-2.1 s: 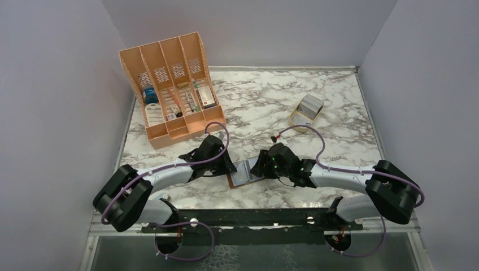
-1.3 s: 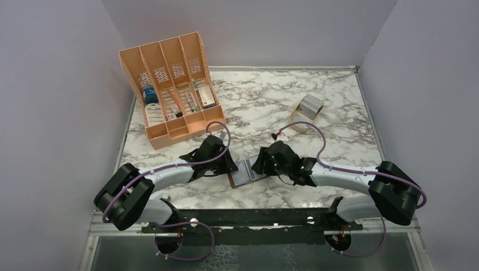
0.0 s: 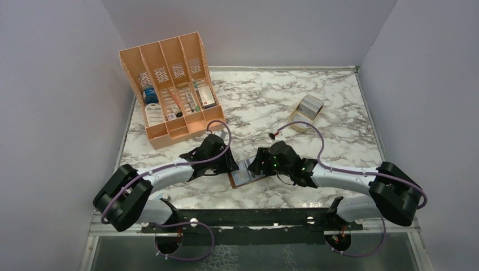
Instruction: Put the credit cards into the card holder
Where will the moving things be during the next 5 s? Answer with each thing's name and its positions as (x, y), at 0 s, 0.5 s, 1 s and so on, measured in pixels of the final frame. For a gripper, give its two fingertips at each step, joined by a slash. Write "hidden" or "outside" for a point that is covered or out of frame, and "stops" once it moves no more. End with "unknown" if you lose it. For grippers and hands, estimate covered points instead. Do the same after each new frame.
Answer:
robot's left gripper: (232, 169)/(238, 168) (231, 171)/(237, 170) (232, 170)/(238, 169) (232, 170)/(238, 169) (225, 168)/(235, 166) (224, 168)/(235, 166) (229, 167)/(238, 166) (235, 157)/(248, 158) (226, 154)/(241, 157) stops
robot's right gripper: (249, 167)/(260, 167) (252, 167)/(264, 167) (250, 169)/(261, 168) (243, 168)/(253, 167) (237, 173)/(246, 172) (243, 146)/(253, 140) (282, 112)/(293, 107) (298, 104)/(308, 98) (300, 108)/(308, 101) (307, 107)/(315, 101) (306, 109)/(315, 102)

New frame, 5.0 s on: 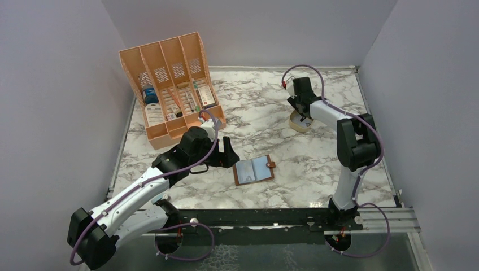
light grey credit card: hidden hidden hidden hidden hidden hidden (275, 130) (269, 146) (263, 157) (258, 163) (257, 164)
robot's left gripper: (223, 155)/(239, 158) (223, 155)/(239, 158) (222, 155)/(238, 157) (222, 154)/(238, 157) (221, 155)/(237, 156) (223, 158)/(236, 159) (235, 162)/(235, 162) (237, 167)/(237, 167) (238, 170)/(238, 170) stops
robot's right gripper: (306, 109)/(315, 102) (308, 108)/(314, 102) (309, 106)/(314, 103) (310, 106)/(312, 104) (308, 107)/(309, 106) (304, 105)/(304, 105) (286, 120)/(287, 120) (274, 144)/(274, 144) (264, 157)/(265, 157) (262, 159)/(263, 159) (261, 160)/(261, 160)

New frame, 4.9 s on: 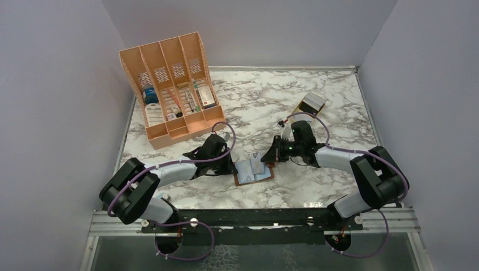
light grey credit card: (257, 164) (255, 165) (256, 171) (256, 171) (257, 169) (256, 167) (255, 170) (255, 171) (254, 171) (254, 175) (254, 176)
robot's right gripper: (261, 160)/(262, 160) (260, 162)/(260, 162) (261, 169)/(262, 169) (263, 167)/(263, 167) (261, 166)/(262, 166) (262, 162)/(262, 162) (260, 166)/(261, 166) (260, 163)/(260, 164) (259, 167)/(259, 167) (259, 171)/(260, 171) (261, 173)/(261, 173)

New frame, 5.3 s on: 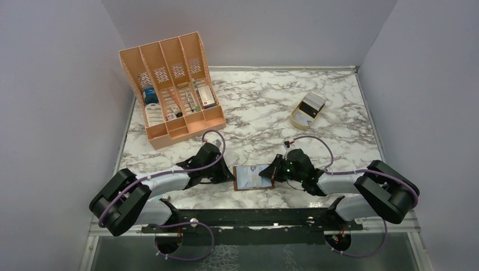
robot's left gripper: (234, 178)/(234, 178) (234, 178)/(234, 178) (234, 179)/(234, 179) (235, 179)/(235, 179) (227, 166)/(243, 163) (224, 160)/(243, 160) (231, 160)/(248, 164) (229, 160)/(246, 167) (224, 156)/(242, 163) stops
robot's right gripper: (260, 173)/(261, 173) (253, 172)/(258, 173) (251, 174)/(257, 174) (247, 175)/(252, 175) (249, 152)/(262, 150) (274, 109)/(288, 105) (297, 112)/(309, 105) (304, 110)/(314, 102) (302, 106)/(311, 98) (305, 109)/(313, 101) (308, 106)/(314, 100)

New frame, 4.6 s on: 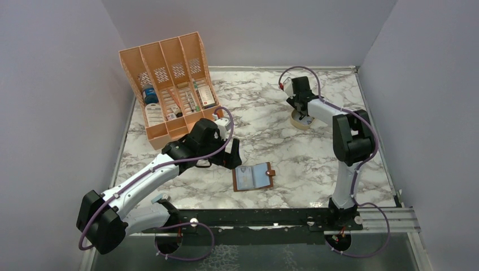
black credit card: hidden hidden hidden hidden (300, 102) (275, 127) (266, 145) (260, 150) (252, 158) (246, 169) (246, 174)
robot's left gripper: (223, 155)/(241, 162) (222, 155)/(240, 162) (222, 155)/(240, 162) (220, 154)/(239, 160) (221, 153)/(240, 156) (234, 151)/(248, 150) (248, 140)/(256, 139) (256, 144)/(257, 144) (251, 151)/(251, 151) (244, 164)/(244, 164) (245, 167)/(245, 167)
robot's right gripper: (307, 108)/(314, 101) (308, 105)/(314, 100) (309, 104)/(312, 101) (309, 105)/(310, 104) (303, 99)/(304, 98) (277, 123)/(277, 122) (270, 143)/(270, 143) (263, 146)/(263, 146) (263, 151)/(266, 151) (263, 165)/(269, 166) (263, 172)/(268, 172)

